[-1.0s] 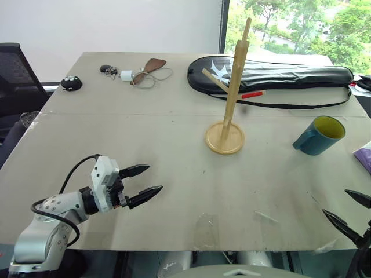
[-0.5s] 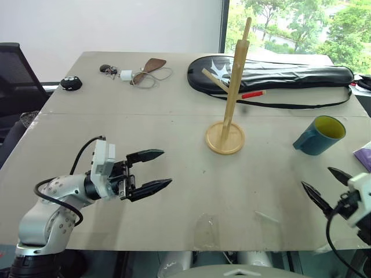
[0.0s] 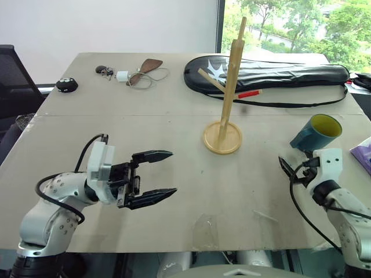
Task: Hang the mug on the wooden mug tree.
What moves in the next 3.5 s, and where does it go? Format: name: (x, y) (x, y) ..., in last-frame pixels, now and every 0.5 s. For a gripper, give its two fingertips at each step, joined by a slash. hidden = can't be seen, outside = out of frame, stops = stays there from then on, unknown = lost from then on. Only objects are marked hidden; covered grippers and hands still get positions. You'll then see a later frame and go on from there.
teal mug with yellow interior: (317, 134) (317, 134) (314, 137) (315, 111) (287, 83) (272, 83) (259, 89) (259, 90)
wooden mug tree: (229, 96) (229, 96) (229, 96) (227, 96) (232, 96) (231, 97) (232, 97) (241, 97)
left gripper: (173, 153)/(177, 189) (173, 153)/(179, 189) (171, 151)/(177, 186) (166, 142)/(175, 177) (153, 137)/(164, 173) (156, 140)/(169, 173) (142, 148)/(155, 183) (140, 150)/(154, 184)
right gripper: (278, 156)/(304, 150) (273, 147)/(301, 141) (286, 144)/(298, 141) (286, 128)/(300, 124) (263, 112)/(277, 106) (251, 112)/(264, 106) (241, 117)/(254, 109) (239, 123)/(254, 101)

